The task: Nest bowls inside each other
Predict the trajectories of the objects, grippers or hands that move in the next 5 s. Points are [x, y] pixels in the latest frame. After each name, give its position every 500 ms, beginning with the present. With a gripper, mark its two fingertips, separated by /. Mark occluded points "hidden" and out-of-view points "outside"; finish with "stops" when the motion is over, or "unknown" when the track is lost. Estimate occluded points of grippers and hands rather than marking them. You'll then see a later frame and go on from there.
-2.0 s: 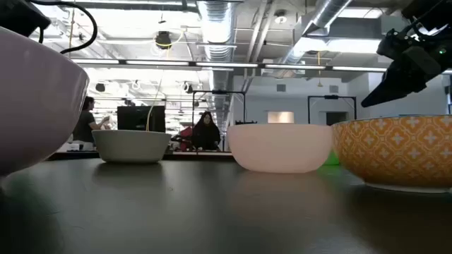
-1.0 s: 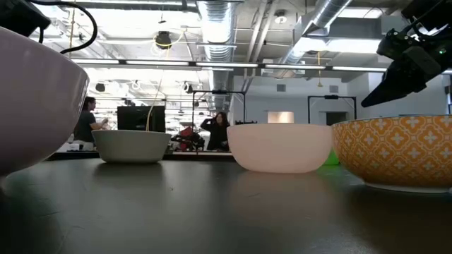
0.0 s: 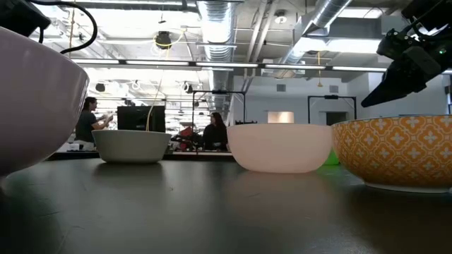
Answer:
pale pink bowl: [280, 147] [280, 147] [280, 147] [280, 147] [280, 147] [280, 147] [280, 147] [280, 147] [278, 145] [169, 24] [35, 17]
right gripper: [362, 105]/[364, 107] [362, 105]/[364, 107] [361, 105]/[363, 107] [355, 100]/[357, 102] [325, 101]/[330, 105] [296, 102]/[303, 107] [285, 131]/[294, 135] [290, 143]/[298, 147] [290, 137]/[295, 140] [193, 23]/[197, 26] [48, 37]/[51, 41]

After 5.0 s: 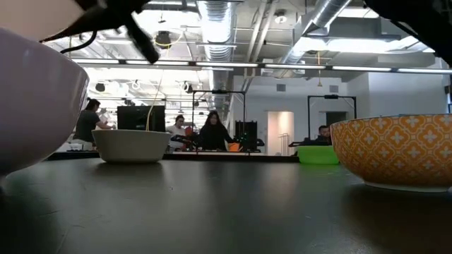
pale pink bowl: [25, 17] [23, 42] [13, 67] [10, 89] [10, 89] [9, 84] [7, 80] stops
right gripper: [38, 38]/[41, 42] [54, 54]/[60, 59] [28, 34]/[67, 67] [48, 32]/[69, 53] [18, 30]/[34, 35] [53, 49]/[63, 53] [89, 69]/[92, 72] [59, 34]/[67, 36] [24, 39]/[30, 42] [32, 47]/[38, 50] [71, 66]/[77, 69]

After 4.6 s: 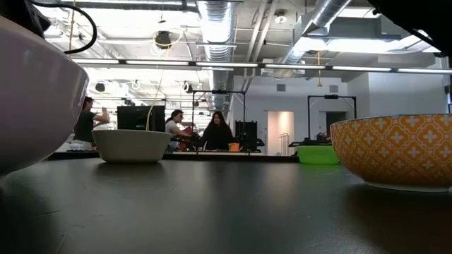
off-white bowl: [131, 146] [131, 146] [131, 146] [131, 146] [133, 145] [135, 145] [140, 109] [129, 49] [80, 32] [31, 15] [17, 32]
right gripper: [34, 48]/[40, 51] [77, 68]/[82, 71] [120, 89]/[125, 92] [163, 109]/[168, 113] [159, 128]/[172, 135] [160, 138]/[171, 146] [169, 97]/[174, 100] [159, 40]/[163, 43] [105, 30]/[109, 34] [50, 20]/[55, 24] [41, 35]/[47, 40]

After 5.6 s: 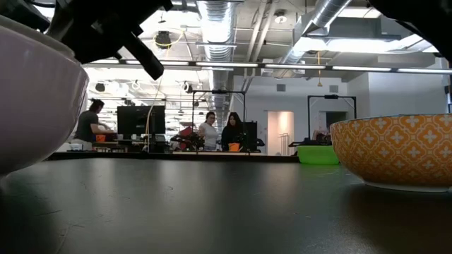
off-white bowl: [10, 62] [13, 56] [14, 53] [14, 54] [14, 55] [12, 58] [11, 60] stops
right gripper: [42, 59]/[51, 66] [43, 55]/[58, 70] [43, 47]/[65, 68] [40, 41]/[63, 59] [67, 42]/[81, 52] [138, 42]/[148, 48] [210, 41]/[216, 44] [281, 48]/[285, 49] [351, 66]/[356, 68] [380, 105]/[398, 110] [396, 137]/[411, 142]

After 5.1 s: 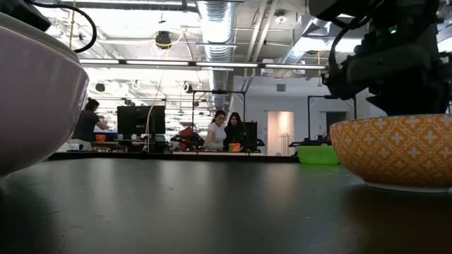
orange patterned bowl: [404, 152] [298, 69] [173, 1] [44, 1] hidden hidden hidden [6, 49] [4, 54] hidden hidden
right gripper: [400, 144]/[414, 148] outside outside [68, 5]/[72, 8] [37, 27]/[43, 33] [21, 46]/[29, 53] [28, 58]/[37, 66] [24, 58]/[49, 75] [10, 35]/[50, 61] [6, 23]/[27, 37] [6, 30]/[16, 38]

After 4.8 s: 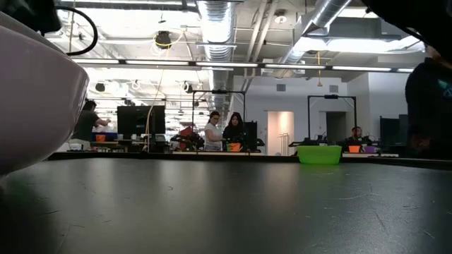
small green bowl: [319, 155] [319, 155] [319, 155] [319, 155] [319, 155] [319, 155] [319, 155] [308, 142] [259, 74] [150, 2] [16, 1]
right gripper: [3, 30]/[14, 38] [10, 32]/[19, 38] [17, 33]/[24, 38] outside [268, 98]/[272, 98] [315, 130]/[327, 131] [331, 153]/[342, 155] [325, 143]/[330, 145] [275, 71]/[279, 74] [167, 2]/[171, 4] [31, 4]/[35, 7]

